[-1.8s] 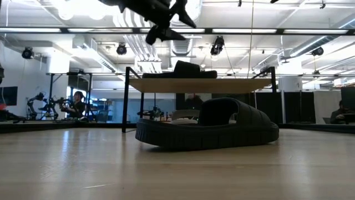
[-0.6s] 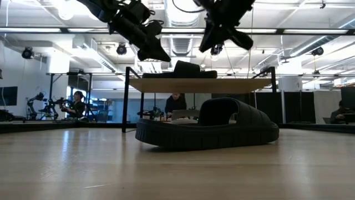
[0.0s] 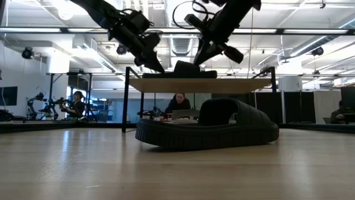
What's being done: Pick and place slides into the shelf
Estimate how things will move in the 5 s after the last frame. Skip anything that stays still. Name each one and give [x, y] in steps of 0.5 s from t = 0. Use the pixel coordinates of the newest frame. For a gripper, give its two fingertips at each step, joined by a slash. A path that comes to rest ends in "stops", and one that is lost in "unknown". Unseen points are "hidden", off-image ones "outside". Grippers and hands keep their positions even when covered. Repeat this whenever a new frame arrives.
black slide sandal: [180, 71] [177, 72] [176, 72] [174, 72] [173, 72] [173, 73] [172, 73] [174, 72] [177, 72] [182, 72] [182, 72]
robot's left gripper: [164, 70]/[164, 70] [164, 74]/[164, 74] [168, 68]/[168, 68] [165, 75]/[165, 75] [169, 74]/[169, 74] [175, 59]/[175, 59] [165, 70]/[165, 70] [162, 76]/[162, 76] [167, 73]/[167, 73] [168, 69]/[168, 69] [170, 39]/[170, 39]
robot's right gripper: [194, 65]/[194, 65] [198, 71]/[198, 71] [200, 71]/[200, 71] [197, 69]/[197, 69] [194, 77]/[194, 77] [196, 72]/[196, 72] [199, 73]/[199, 73] [198, 73]/[198, 73] [193, 69]/[193, 69] [198, 70]/[198, 70] [239, 56]/[239, 56]

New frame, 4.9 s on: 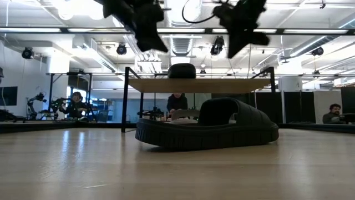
robot's left gripper: [168, 48]/[168, 48] [174, 15]/[174, 15] outside outside outside outside outside outside outside outside outside
robot's right gripper: [227, 59]/[227, 59] [254, 36]/[258, 41] [241, 20]/[249, 34] [209, 25]/[223, 39] [210, 50]/[227, 59] [254, 62]/[268, 64] [239, 62]/[253, 63] [207, 76]/[225, 76] [204, 79]/[222, 79] [210, 102]/[227, 99] [211, 109]/[227, 103]

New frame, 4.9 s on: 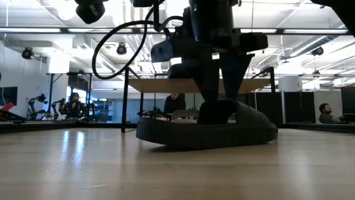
black slide sandal: [207, 127] [209, 122] [207, 121] [198, 111] [191, 87] [185, 46] [191, 17] [202, 21] [212, 37] [223, 54] [223, 64]
robot's right gripper: [213, 109]/[230, 104] [221, 116]/[231, 111] [222, 110]/[224, 109] [218, 99]/[218, 99] [210, 88]/[210, 88] [200, 50]/[200, 50] [201, 18]/[201, 18] [208, 20]/[208, 20] [220, 32]/[220, 32] [224, 51]/[224, 51] [216, 61]/[216, 61]

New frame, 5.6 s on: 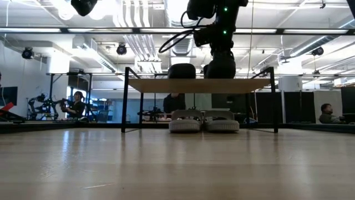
robot's right gripper: [216, 69]/[216, 68] [220, 72]/[220, 71] [219, 67]/[220, 63] [221, 67]/[222, 63] [219, 54]/[222, 53] [210, 27]/[214, 33] outside/[204, 5] outside/[204, 3] outside/[204, 2] outside/[206, 1] outside

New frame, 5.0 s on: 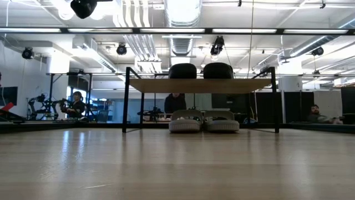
robot's left gripper: outside outside outside outside outside outside outside outside outside outside [72, 8]/[72, 8]
robot's right gripper: outside outside outside outside/[276, 0] [288, 23]/[290, 27] [291, 8]/[292, 13] outside outside outside outside outside

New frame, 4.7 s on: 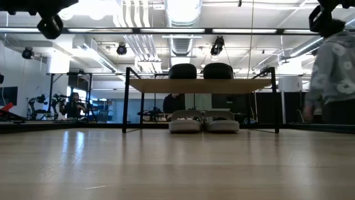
robot's left gripper: outside [74, 13]/[74, 13] [73, 25]/[73, 25] [76, 34]/[76, 34] [78, 38]/[78, 38] [78, 42]/[78, 42] stops
robot's right gripper: outside outside outside/[298, 3] [302, 2]/[298, 8] [305, 5]/[300, 11] [299, 12]/[295, 17] stops

